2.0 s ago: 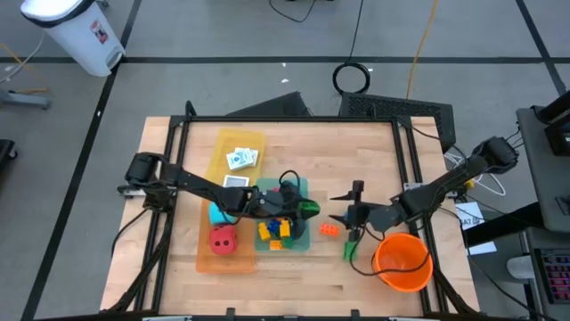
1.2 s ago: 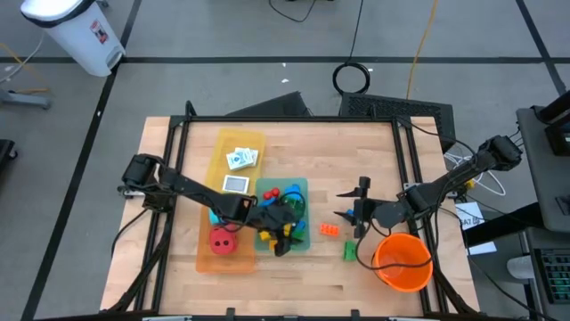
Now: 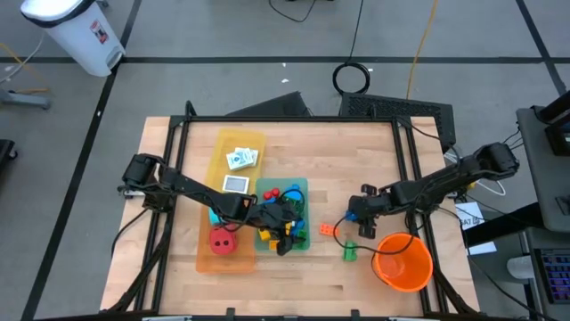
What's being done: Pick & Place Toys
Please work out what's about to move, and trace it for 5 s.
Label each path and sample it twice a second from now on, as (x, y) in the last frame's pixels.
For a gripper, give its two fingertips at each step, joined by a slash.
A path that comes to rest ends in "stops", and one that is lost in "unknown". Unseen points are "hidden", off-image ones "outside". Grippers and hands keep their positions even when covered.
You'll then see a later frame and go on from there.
blue toy block: (351, 215) (337, 208) (328, 207) (324, 207) (323, 206) (311, 203) (295, 203) (290, 207) (299, 212) stops
robot's left gripper: (303, 221)/(306, 240) (312, 208)/(318, 225) (312, 196)/(322, 209) (322, 200)/(330, 213) (325, 204)/(328, 209) (317, 200)/(320, 206) (292, 199)/(296, 204) (289, 204)/(292, 210) (287, 200)/(295, 213) stops
robot's right gripper: (354, 220)/(355, 213) (339, 210)/(339, 205) (327, 211)/(327, 206) (320, 210)/(320, 205) (320, 210)/(321, 203) (326, 211)/(328, 200) (335, 207)/(338, 195) (333, 211)/(334, 199) (333, 225)/(333, 212) (334, 241)/(331, 223) (333, 233)/(331, 223)

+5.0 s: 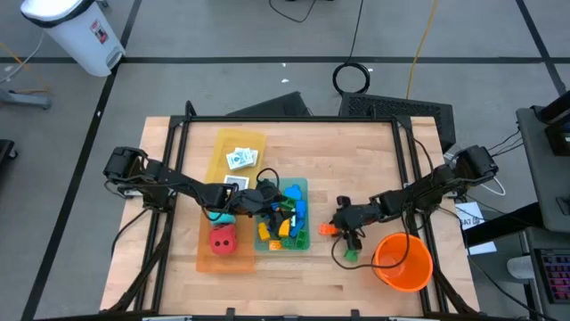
orange toy brick: (328, 229) (326, 216) (325, 210) (323, 209) (318, 204) (302, 198) (286, 198) (278, 199) (276, 200) stops
green toy block: (352, 252) (352, 252) (353, 252) (353, 252) (353, 252) (353, 252) (353, 252) (353, 252) (347, 246) (338, 236) (329, 224)
orange plastic bucket: (403, 262) (403, 262) (403, 262) (403, 262) (403, 262) (403, 262) (403, 262) (405, 271) (403, 274) (398, 268) (393, 263)
robot's left gripper: (289, 199)/(296, 213) (291, 197)/(299, 210) (312, 198)/(320, 213) (326, 206)/(331, 216) (327, 208)/(329, 212) (297, 197)/(300, 202) (282, 198)/(284, 201) (281, 194)/(289, 205) (281, 194)/(290, 205) (281, 194)/(290, 205) (286, 189)/(295, 200)
robot's right gripper: (333, 233)/(331, 223) (332, 221)/(331, 216) (327, 213)/(327, 208) (326, 211)/(327, 205) (326, 212)/(327, 204) (330, 210)/(332, 199) (331, 210)/(333, 198) (341, 248)/(334, 233) (356, 257)/(347, 244) (353, 253)/(349, 247) (329, 225)/(328, 218)

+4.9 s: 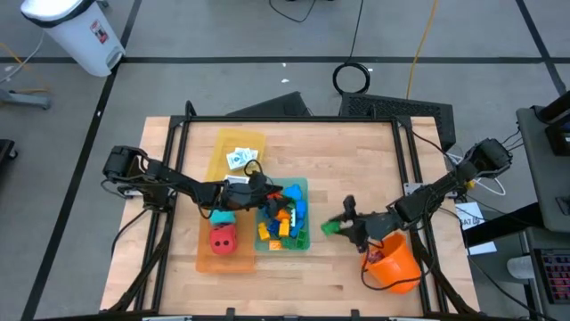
green toy block: (330, 227) (324, 212) (318, 201) (306, 201) (286, 206) stops
robot's left gripper: (284, 190)/(293, 200) (314, 195)/(322, 213) (324, 196)/(331, 208) (310, 194)/(314, 201) (291, 203)/(294, 210) (284, 196)/(285, 214) (235, 190)/(231, 212) (227, 175)/(228, 194) (227, 171)/(229, 189) stops
robot's right gripper: (334, 232)/(332, 225) (321, 204)/(322, 197) (320, 207)/(321, 200) (325, 211)/(328, 199) (337, 203)/(342, 190) (354, 208)/(356, 195) (379, 207)/(379, 193) (375, 202)/(375, 189) (361, 209)/(359, 197) stops

